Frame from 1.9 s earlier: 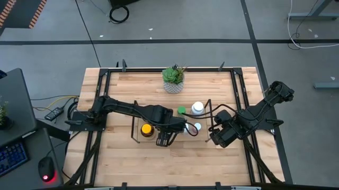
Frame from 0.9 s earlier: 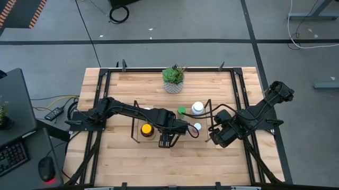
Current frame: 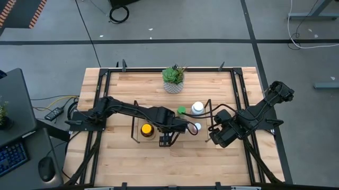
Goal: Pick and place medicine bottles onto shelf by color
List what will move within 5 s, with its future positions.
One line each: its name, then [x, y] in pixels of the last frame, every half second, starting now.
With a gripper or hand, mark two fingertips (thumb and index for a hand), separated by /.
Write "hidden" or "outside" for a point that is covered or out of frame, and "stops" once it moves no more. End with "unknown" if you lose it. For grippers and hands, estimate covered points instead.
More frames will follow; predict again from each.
robot's left gripper: [167, 126]/[167, 137] [170, 120]/[170, 133] [162, 103]/[164, 117] [152, 91]/[155, 102] [146, 95]/[146, 97] [132, 93]/[132, 93] [121, 95]/[121, 95] [123, 101]/[123, 101] [128, 104]/[128, 104] [129, 105]/[129, 105] [131, 113]/[131, 113]
robot's right gripper: [218, 134]/[226, 129] [217, 134]/[226, 128] [212, 128]/[219, 121] [205, 118]/[211, 111] [207, 100]/[210, 95] [217, 96]/[218, 94] [218, 98]/[219, 98] [221, 94]/[221, 94] [217, 97]/[217, 97] [216, 96]/[216, 96] [213, 99]/[214, 99]

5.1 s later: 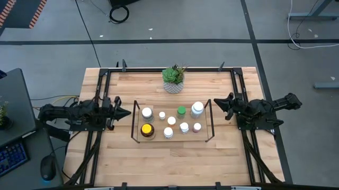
human hand: outside outside outside outside outside outside [22, 161]/[33, 155] [35, 163]/[47, 157] [41, 162]/[51, 158] stops

